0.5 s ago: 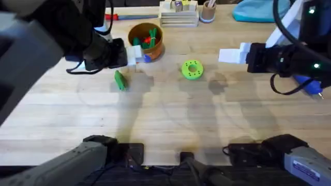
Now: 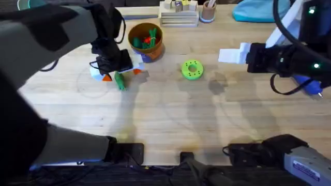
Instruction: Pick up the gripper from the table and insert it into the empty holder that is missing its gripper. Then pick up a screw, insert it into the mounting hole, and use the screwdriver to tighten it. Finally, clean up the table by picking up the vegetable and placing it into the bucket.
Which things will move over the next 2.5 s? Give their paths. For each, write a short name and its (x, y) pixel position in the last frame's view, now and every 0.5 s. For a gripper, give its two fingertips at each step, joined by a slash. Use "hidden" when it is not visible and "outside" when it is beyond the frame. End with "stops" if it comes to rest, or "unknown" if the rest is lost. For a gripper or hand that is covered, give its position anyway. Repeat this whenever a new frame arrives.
green toy vegetable: (120, 81) (123, 81) (123, 69) (137, 40) (141, 32) (141, 30)
left gripper: (108, 80)/(137, 72) (117, 80)/(130, 77) (117, 67)/(128, 64) (130, 36)/(141, 32) (127, 31)/(149, 21) (121, 33)/(153, 18)

